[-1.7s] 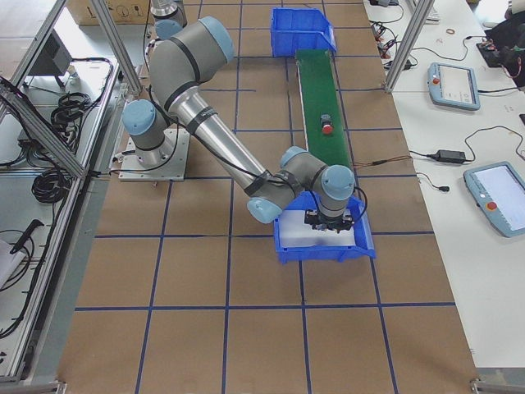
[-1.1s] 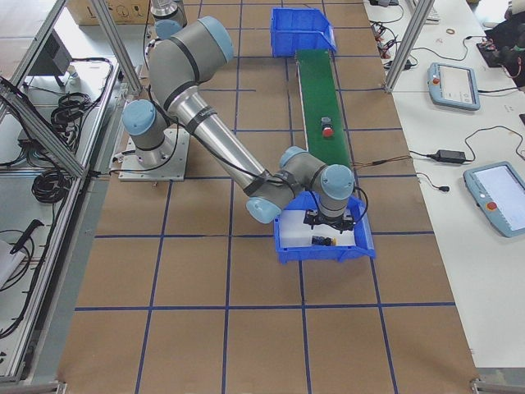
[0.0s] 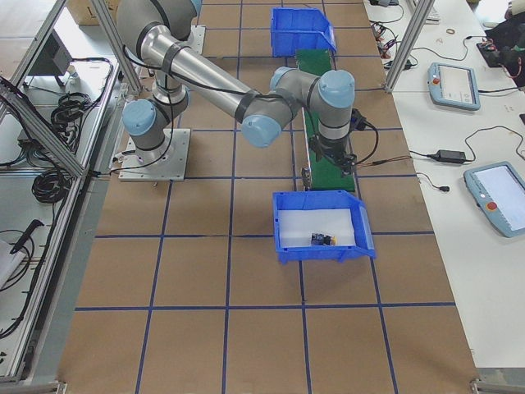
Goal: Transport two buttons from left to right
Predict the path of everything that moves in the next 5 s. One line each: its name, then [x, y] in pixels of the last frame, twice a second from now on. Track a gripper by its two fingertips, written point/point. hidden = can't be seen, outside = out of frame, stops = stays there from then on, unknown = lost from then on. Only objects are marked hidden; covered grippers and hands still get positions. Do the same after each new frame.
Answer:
red push button: hidden hidden hidden [329, 139] [329, 141] [330, 144] [330, 146] [330, 148] [331, 150] [330, 153] [330, 157]
robot's right gripper: [320, 162]/[344, 177] [314, 125]/[330, 141] [313, 122]/[330, 136] [324, 134]/[347, 139] [330, 134]/[354, 137] [326, 136]/[349, 142] [320, 138]/[342, 144] [320, 140]/[340, 146] [322, 145]/[336, 149] [329, 151]/[334, 152] [337, 150]/[340, 150]

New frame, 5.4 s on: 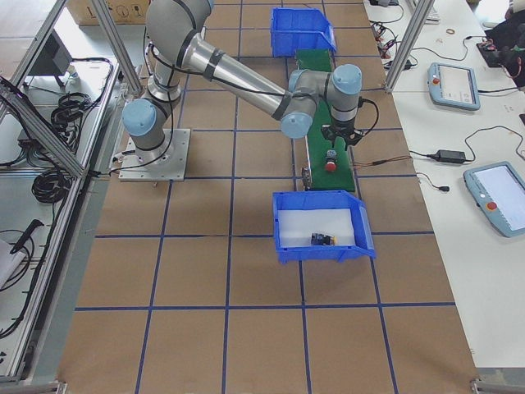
red push button: [331, 160] [331, 163] [331, 166] [331, 169] [330, 172] [332, 171] [334, 169] [333, 182] [332, 195] [332, 205] [332, 216]
robot's right gripper: [335, 146]/[345, 148] [327, 160]/[350, 166] [325, 163]/[349, 169] [323, 164]/[346, 170] [321, 172]/[340, 179] [325, 178]/[336, 182] [330, 172]/[341, 175] [329, 183]/[341, 188] [322, 208]/[334, 212] [319, 219]/[330, 223] [323, 225]/[334, 229]

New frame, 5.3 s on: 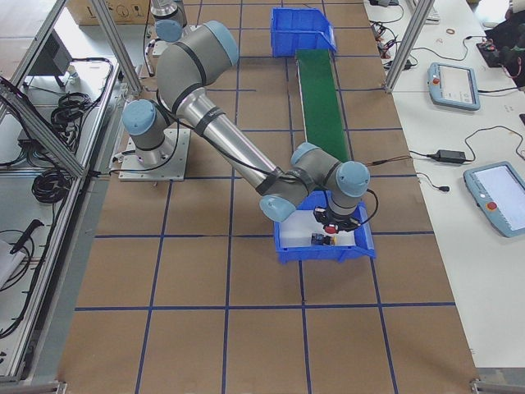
robot's right gripper: [326, 228]/[338, 232] [327, 226]/[339, 230] [330, 223]/[343, 227] [331, 213]/[357, 221] [331, 193]/[358, 204] [308, 171]/[325, 190] [312, 136]/[324, 155] [310, 93]/[321, 108] [302, 61]/[310, 75] [295, 60]/[302, 73] [294, 55]/[299, 70]

